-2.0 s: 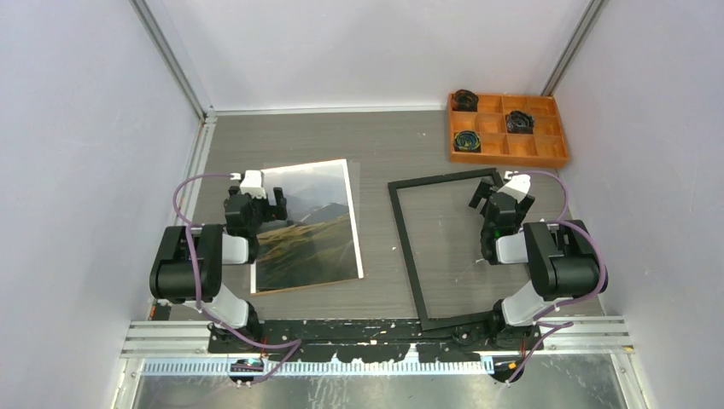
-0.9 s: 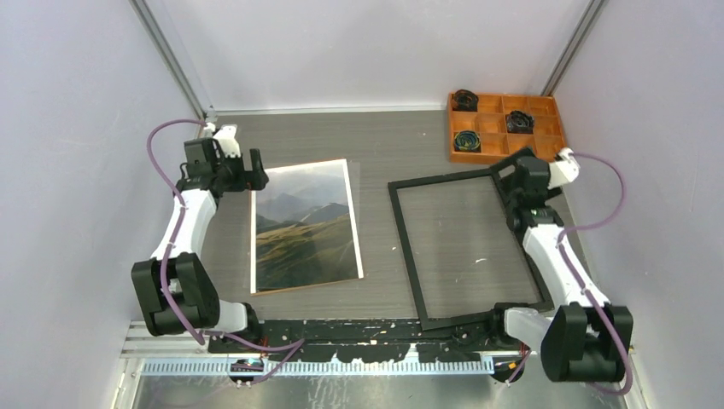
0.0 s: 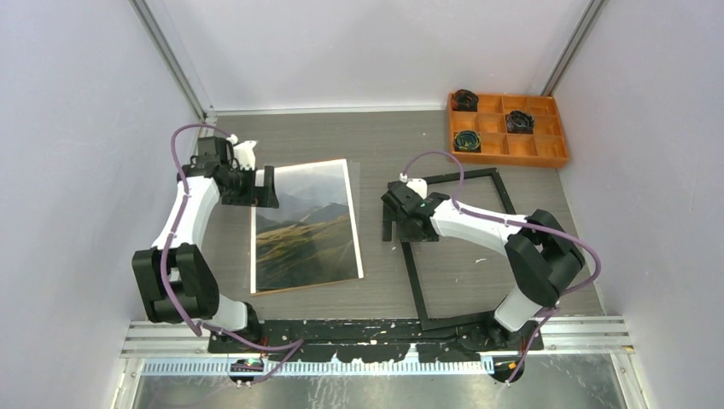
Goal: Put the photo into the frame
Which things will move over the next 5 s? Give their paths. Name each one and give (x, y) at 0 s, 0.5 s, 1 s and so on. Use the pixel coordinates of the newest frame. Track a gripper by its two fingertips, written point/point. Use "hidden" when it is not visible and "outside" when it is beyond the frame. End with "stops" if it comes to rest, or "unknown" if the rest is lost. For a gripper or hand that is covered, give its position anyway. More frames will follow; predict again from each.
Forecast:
picture frame: (464, 244) (464, 244) (437, 244) (388, 230) (358, 218) (347, 204) (354, 203) (356, 203) (363, 201) (374, 200) (393, 198)
robot's left gripper: (249, 203)/(278, 204) (257, 206)/(285, 211) (255, 205)/(284, 210) (254, 206)/(283, 211) (255, 202)/(284, 207) (257, 197)/(286, 204) (267, 192)/(295, 200) (303, 170)/(330, 182) (321, 167)/(348, 178) (338, 153)/(365, 165) (342, 152)/(369, 165)
robot's right gripper: (391, 237)/(423, 238) (396, 246)/(416, 246) (378, 237)/(386, 238) (332, 204)/(339, 207) (314, 181)/(320, 185) (314, 154)/(318, 160) (331, 154)/(333, 161) (344, 155)/(350, 168) (353, 154)/(364, 174) (362, 154)/(378, 174) (391, 178)/(405, 184)

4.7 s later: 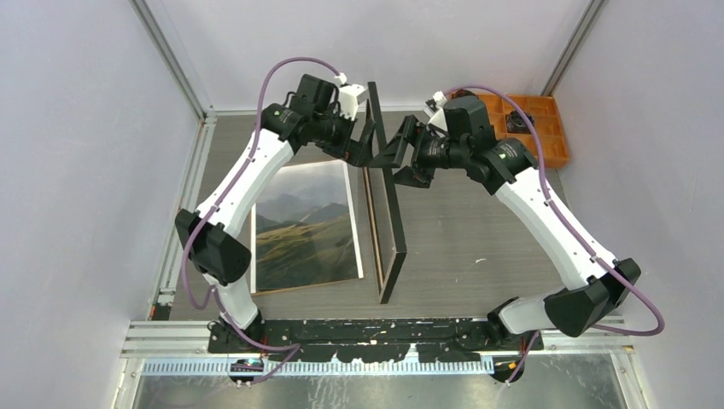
picture frame: (385, 199) (401, 198) (403, 200) (388, 199) (379, 203) (382, 217) (382, 218) (388, 218) (394, 218) stops
landscape photo: (304, 226) (304, 226) (301, 225) (285, 218) (274, 212) stops
clear plastic sheet: (308, 225) (308, 225) (303, 225) (286, 218) (274, 212) stops
robot's left gripper: (346, 149)/(373, 162) (330, 173)/(357, 187) (308, 191)/(333, 208) (285, 189)/(312, 204) (282, 195)/(308, 210) (279, 200)/(304, 218) (288, 200)/(312, 220) (306, 210)/(325, 234) (288, 187)/(312, 207) (195, 187)/(229, 192) (183, 200)/(214, 202)
robot's right gripper: (371, 164)/(390, 178) (410, 184)/(420, 187) (428, 195)/(437, 197) (422, 200)/(431, 202) (420, 208)/(428, 210) (433, 233)/(445, 233) (430, 224)/(449, 225) (439, 216)/(460, 221) (422, 200)/(445, 206) (314, 197)/(339, 198) (311, 196)/(334, 200)

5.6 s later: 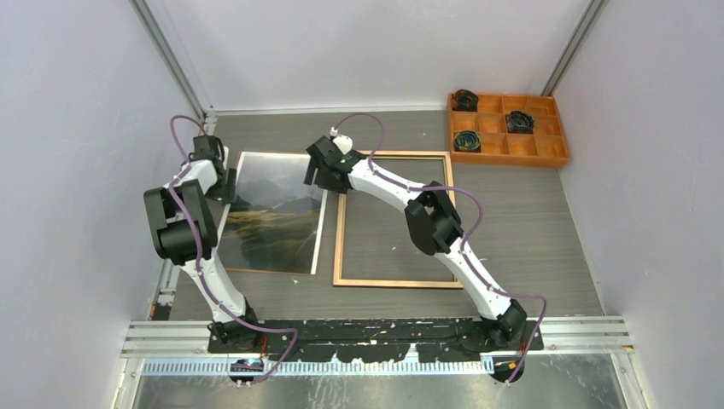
robot's right gripper: (311, 183)/(334, 188) (306, 178)/(327, 184) (302, 182)/(323, 186) (299, 187)/(322, 187) (302, 194)/(327, 194) (313, 181)/(337, 185) (309, 178)/(332, 184) (308, 174)/(326, 180) (300, 173)/(319, 177) (299, 180)/(320, 182) (302, 187)/(321, 192)

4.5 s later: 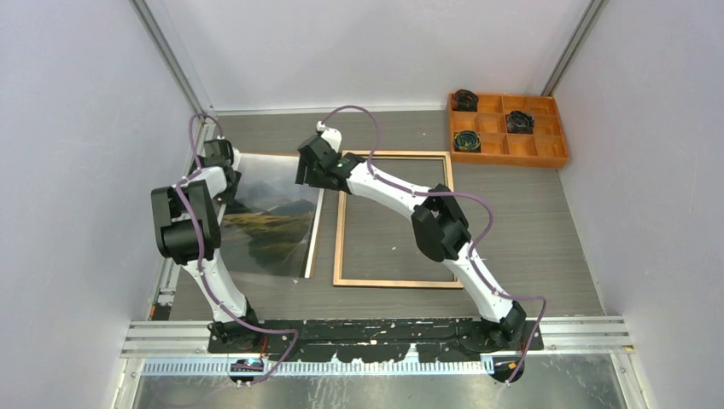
clear plastic sheet: (267, 215) (268, 216) (263, 215) (269, 211) (346, 196) (387, 227) (389, 242) (389, 250) stops
robot's left gripper: (191, 192)/(218, 201) (191, 192)/(218, 201) (190, 192)/(218, 201) (188, 197)/(218, 206) (207, 175)/(238, 189) (282, 186)/(305, 206) (296, 193)/(318, 215) (300, 203)/(320, 225) stops
robot's right gripper: (299, 180)/(320, 183) (302, 187)/(321, 192) (284, 170)/(300, 178) (293, 175)/(293, 175) (368, 154)/(368, 154) (423, 195)/(425, 196) (419, 191)/(433, 202) (424, 213)/(445, 230) (432, 234)/(455, 251) (424, 252)/(445, 270) (414, 249)/(430, 265)

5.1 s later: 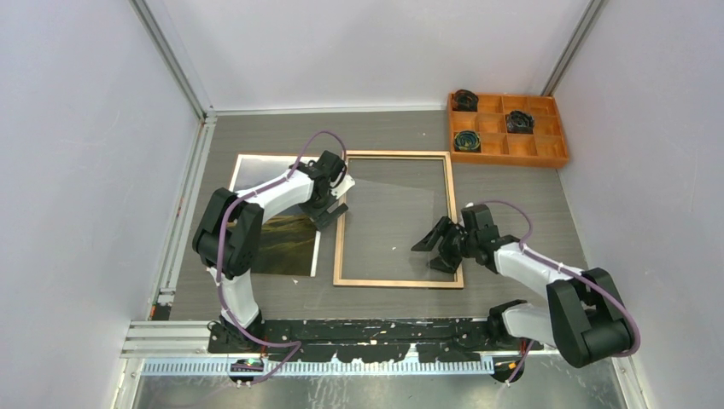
picture frame: (398, 218) (398, 218) (398, 218) (398, 218) (398, 218) (398, 218) (394, 221) (379, 228) (373, 230) stops
clear plastic sheet: (385, 246) (377, 242) (370, 237) (380, 219) (393, 208) (396, 216) (393, 221) (379, 228) (374, 225) (367, 211) (360, 202)
robot's left gripper: (298, 203)/(318, 226) (299, 207)/(319, 230) (299, 208)/(319, 231) (295, 200)/(317, 222) (293, 181)/(318, 200) (318, 198)/(340, 212) (326, 202)/(341, 212) (311, 208)/(325, 219) (295, 216)/(315, 231) (262, 188)/(288, 196) (244, 195)/(271, 200)
robot's right gripper: (413, 249)/(427, 264) (409, 233)/(417, 243) (397, 232)/(400, 240) (397, 229)/(398, 230) (423, 209)/(424, 210) (428, 214)/(428, 215) (426, 224)/(427, 225) (408, 239)/(409, 240) (400, 231)/(401, 231) (396, 205)/(396, 205) (382, 183)/(382, 184)

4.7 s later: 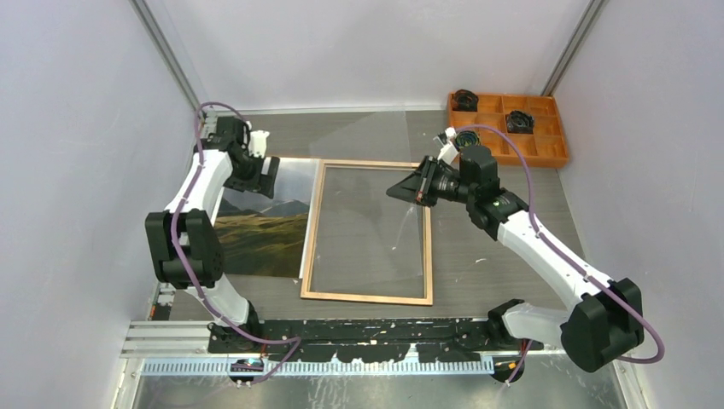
clear plastic sheet: (362, 197) (359, 207) (363, 213) (367, 220) stops
robot's left gripper: (246, 190)/(273, 196) (243, 198)/(270, 203) (255, 209)/(281, 217) (262, 210)/(288, 219) (263, 211)/(288, 221) (266, 210)/(291, 222) stops
robot's right gripper: (388, 192)/(388, 193) (382, 196)/(383, 196) (389, 208)/(390, 209) (399, 213)/(400, 214) (402, 217)/(403, 218) (403, 219)/(403, 220) (402, 223)/(403, 224) (403, 225)/(404, 225) (405, 228)/(406, 229) (405, 227)/(406, 228) (404, 216)/(404, 217)

